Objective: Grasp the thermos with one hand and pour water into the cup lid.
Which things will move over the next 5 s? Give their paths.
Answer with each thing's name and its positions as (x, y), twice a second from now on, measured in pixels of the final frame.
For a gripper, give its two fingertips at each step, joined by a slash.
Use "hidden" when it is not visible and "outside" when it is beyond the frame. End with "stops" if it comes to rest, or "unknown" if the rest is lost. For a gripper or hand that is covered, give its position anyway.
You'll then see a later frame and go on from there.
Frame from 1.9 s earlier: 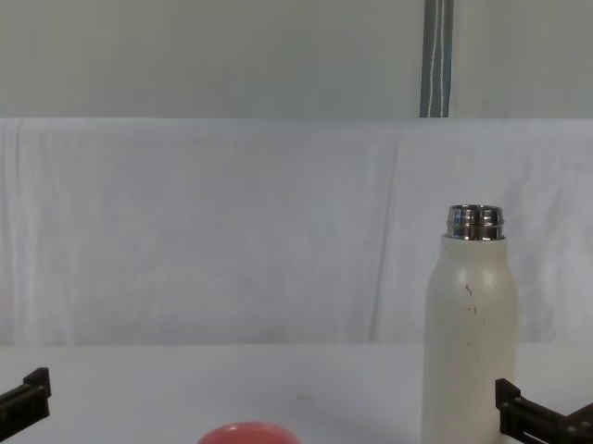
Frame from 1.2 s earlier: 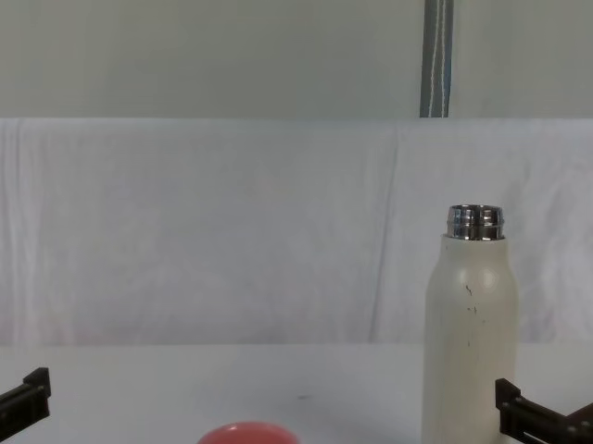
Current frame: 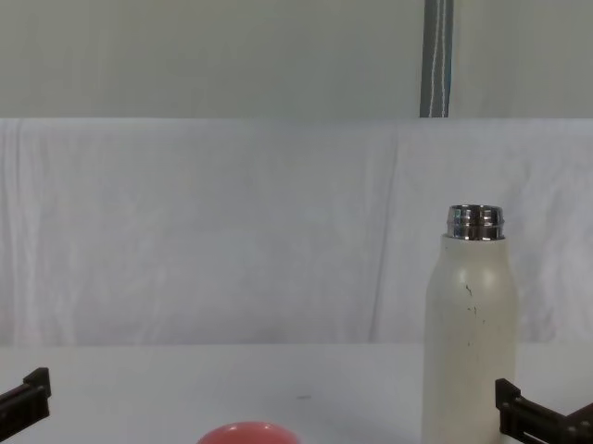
robot's right gripper: (497, 379)/outside (497, 379)/outside (497, 379)/outside (497, 381)/(591, 366) (516, 386)/outside (556, 378)/outside (538, 371)/outside (502, 364)/(579, 349) (478, 377)/(554, 362) (467, 384)/(543, 371) (458, 376)/(532, 361)

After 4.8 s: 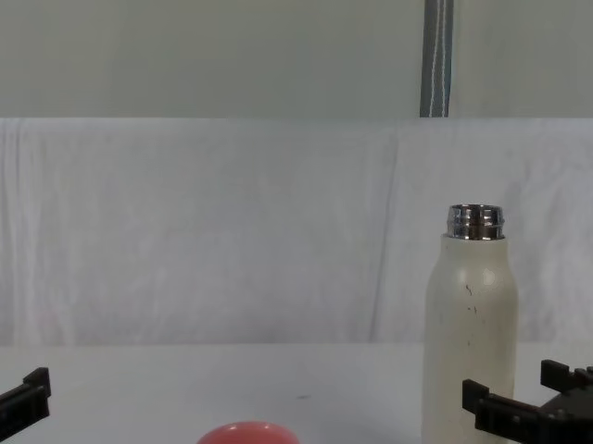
white thermos bottle: (471, 344) (470, 344) (470, 344) (471, 344) (471, 344) (472, 344) (473, 344) (473, 344) (473, 343) (473, 337) (479, 314)
robot's right gripper: (463, 382)/(538, 367) (450, 361)/(523, 346) (438, 355)/(509, 340) (431, 358)/(503, 346) (423, 367)/(494, 356) (419, 367)/(489, 359) (421, 367)/(488, 359) (421, 367)/(488, 359) (421, 367)/(488, 359) (421, 363)/(487, 355) (426, 333)/(492, 318)

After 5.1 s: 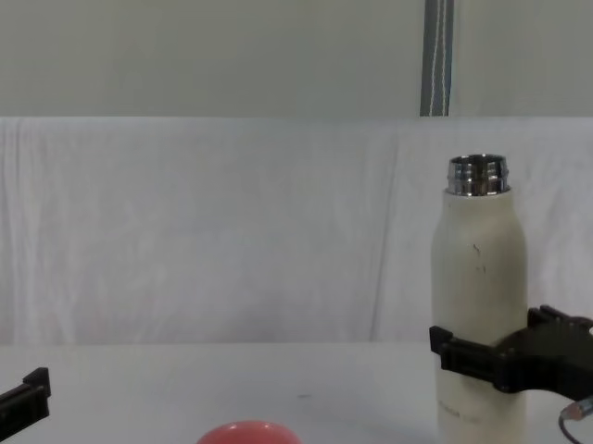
white thermos bottle: (480, 308) (498, 300) (494, 297) (486, 293) (463, 290) (450, 304) (440, 321) (435, 322) (429, 323) (422, 332) (416, 347)
robot's right gripper: (430, 327)/(496, 308) (452, 325)/(517, 292) (463, 338)/(526, 291) (449, 326)/(510, 269) (430, 324)/(486, 257) (413, 347)/(463, 270) (413, 363)/(457, 281) (413, 363)/(453, 282) (409, 361)/(444, 278) (402, 365)/(433, 281) (399, 385)/(428, 298)

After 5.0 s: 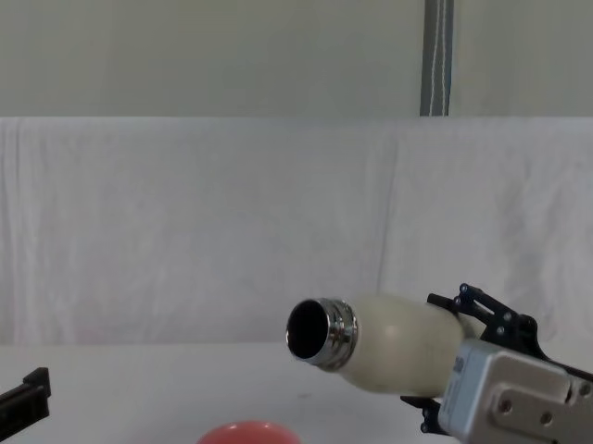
white thermos bottle: (416, 347) (423, 358) (407, 362) (398, 359) (390, 355) (388, 351) stops
robot's right gripper: (399, 385)/(428, 298) (410, 394)/(437, 308) (398, 398)/(423, 311) (386, 396)/(407, 309) (383, 388)/(401, 302) (380, 381)/(396, 296) (377, 374)/(392, 290) (381, 373)/(396, 289) (387, 377)/(402, 293) stops

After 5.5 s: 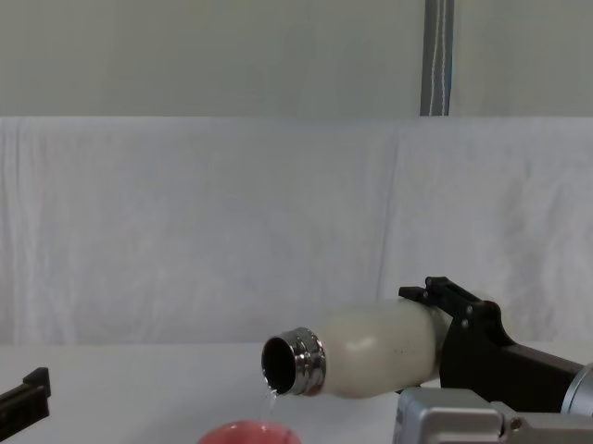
white thermos bottle: (391, 348) (390, 348) (390, 349) (391, 351) (387, 355) (383, 350) (382, 325) (420, 300) (476, 289) (516, 292) (535, 299)
robot's right gripper: (386, 375)/(400, 291) (385, 375)/(399, 291) (385, 376)/(399, 292) (386, 378)/(399, 294) (384, 382)/(397, 297) (376, 387)/(392, 301) (365, 364)/(394, 278) (395, 344)/(443, 268) (435, 334)/(492, 266) (473, 324)/(539, 280) (487, 317)/(557, 296)

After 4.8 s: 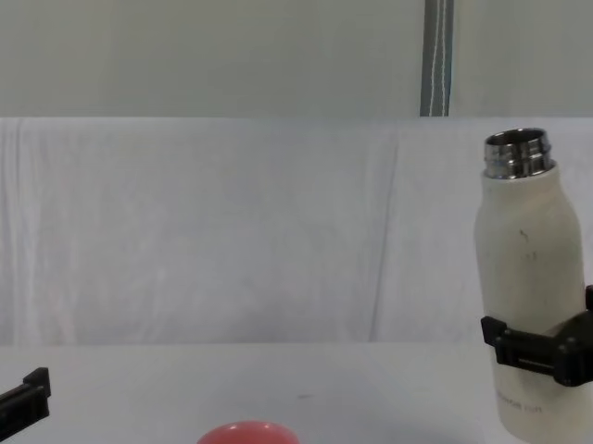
white thermos bottle: (533, 293) (537, 307) (522, 314) (495, 329) (482, 328) (472, 334) (468, 338) stops
robot's right gripper: (482, 317)/(551, 287) (483, 324)/(552, 314) (467, 332)/(534, 324) (443, 350)/(508, 339) (430, 349)/(495, 339) (422, 355)/(486, 343) (419, 359)/(482, 348) stops

